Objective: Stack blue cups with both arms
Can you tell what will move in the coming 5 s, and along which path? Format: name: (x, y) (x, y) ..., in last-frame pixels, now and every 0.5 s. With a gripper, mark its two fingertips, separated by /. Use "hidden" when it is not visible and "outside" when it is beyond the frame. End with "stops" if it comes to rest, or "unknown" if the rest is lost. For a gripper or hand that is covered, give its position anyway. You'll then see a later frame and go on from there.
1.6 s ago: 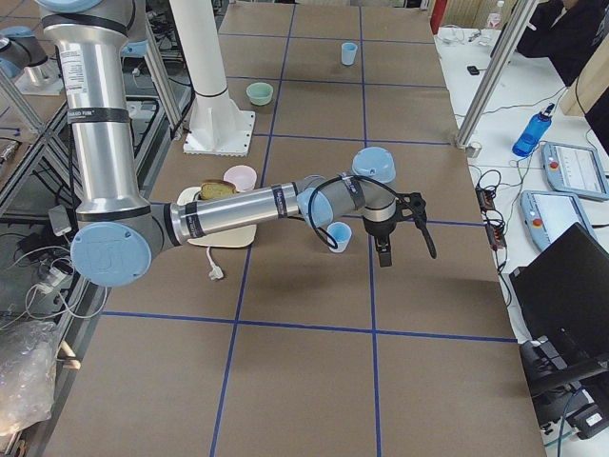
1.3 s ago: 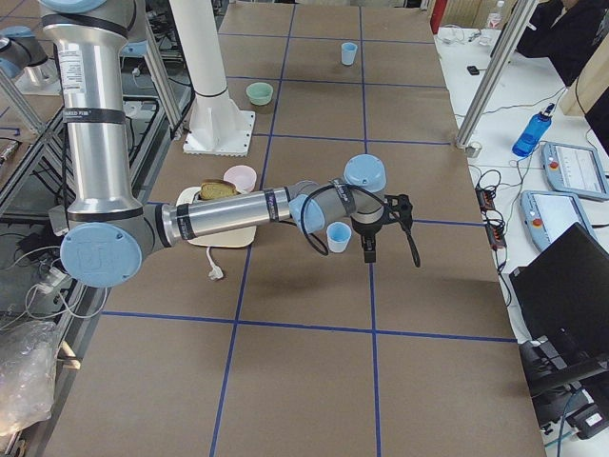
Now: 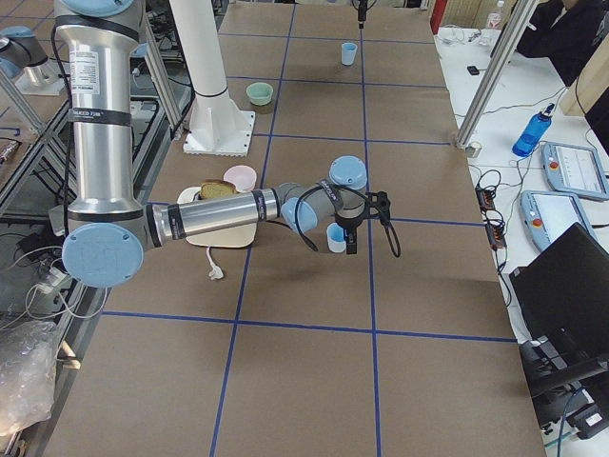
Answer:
robot's left gripper: (363, 20)/(360, 28) (361, 28)/(358, 35) (359, 31)/(356, 39) (357, 33)/(354, 41) (356, 36)/(353, 44) (354, 37)/(351, 45) (353, 38)/(349, 46) (352, 41)/(349, 47) (350, 46)/(350, 47) (350, 48)/(350, 48) (355, 48)/(355, 48)

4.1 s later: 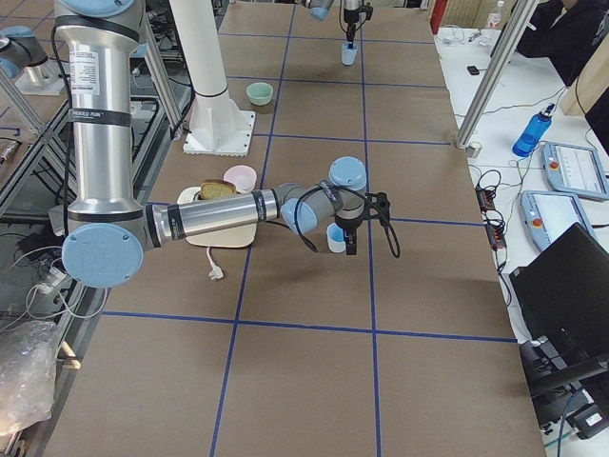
light blue cup: (339, 237) (339, 237) (339, 237) (339, 237) (339, 237) (339, 237) (339, 237) (340, 236) (346, 227) (352, 219) (365, 197)
light blue cup: (348, 53) (352, 54) (355, 57) (354, 66) (348, 75) (343, 82) (341, 86) (339, 91) (333, 99) (328, 108) (324, 118)
robot's left gripper: (350, 47)/(350, 47) (351, 48)/(351, 48) (356, 50)/(356, 50) (355, 61)/(355, 61) (348, 67)/(348, 67) (341, 78)/(341, 78) (339, 82)/(339, 82) (338, 82)/(339, 83) (335, 87)/(335, 87) (327, 100)/(327, 100) (322, 111)/(322, 111)
robot's right gripper: (348, 225)/(350, 251) (347, 227)/(349, 253) (343, 231)/(346, 256) (341, 232)/(345, 257) (341, 233)/(345, 257) (340, 233)/(344, 257) (339, 233)/(342, 257) (336, 237)/(339, 254) (340, 243)/(340, 244) (352, 226)/(352, 227) (367, 200)/(367, 201)

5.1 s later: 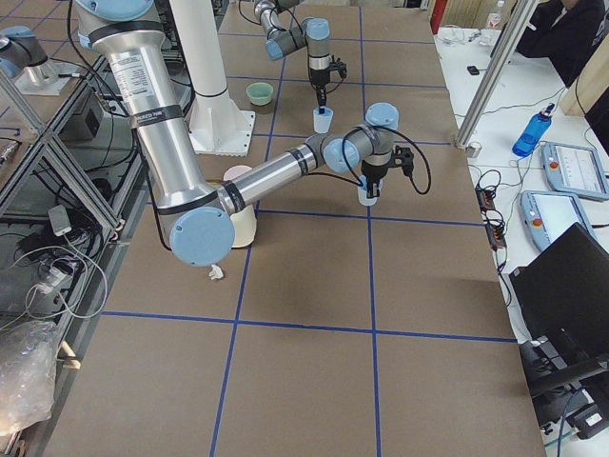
light blue cup: (368, 191) (369, 189) (370, 187) (371, 185) (371, 183) (364, 163) (356, 137) (346, 122) (338, 116) (330, 113) (324, 112)
robot's left gripper: (321, 112)/(321, 113) (319, 117)/(319, 118) (318, 120)/(318, 120) (318, 119)/(318, 121) (317, 108)/(318, 117) (329, 83)/(330, 91) (348, 54)/(346, 61) (354, 32)/(351, 39) (355, 21)/(352, 27) (356, 14)/(354, 20) (357, 14)/(354, 20)
robot's right gripper: (369, 197)/(369, 198) (372, 193)/(372, 193) (371, 192)/(371, 193) (371, 192)/(371, 193) (372, 189)/(372, 190) (369, 173)/(369, 174) (353, 142)/(353, 142) (343, 126)/(343, 126) (333, 118)/(333, 119) (324, 117)/(324, 117) (321, 115)/(320, 116)

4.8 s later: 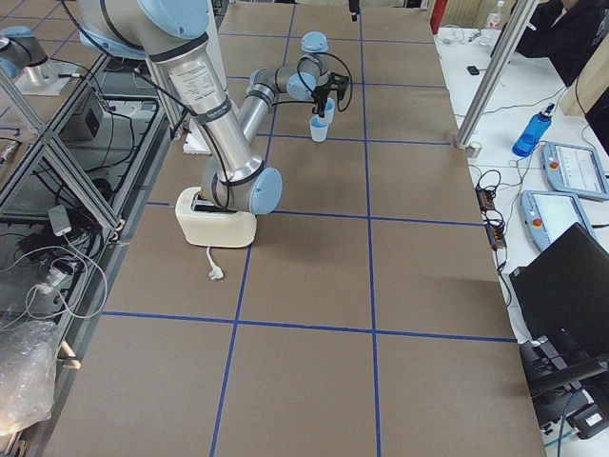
light blue cup: (324, 111) (322, 112) (320, 112) (320, 113) (320, 113) (320, 117) (320, 122) stops
robot's left gripper: (357, 14)/(354, 20) (357, 14)/(354, 20) (357, 14)/(354, 20) (357, 14)/(354, 20) (357, 14)/(354, 21) (357, 14)/(354, 21) (357, 15)/(354, 21) (357, 15)/(355, 21) (357, 15)/(355, 21) (357, 9)/(354, 15) outside/(354, 4)
robot's right gripper: (322, 116)/(321, 117) (319, 115)/(318, 116) (316, 116)/(316, 117) (316, 117)/(316, 118) (317, 118)/(317, 118) (318, 118)/(317, 119) (316, 118)/(316, 119) (315, 111)/(311, 123) (324, 107)/(319, 125) (352, 125)/(352, 144) (371, 162)/(374, 184)

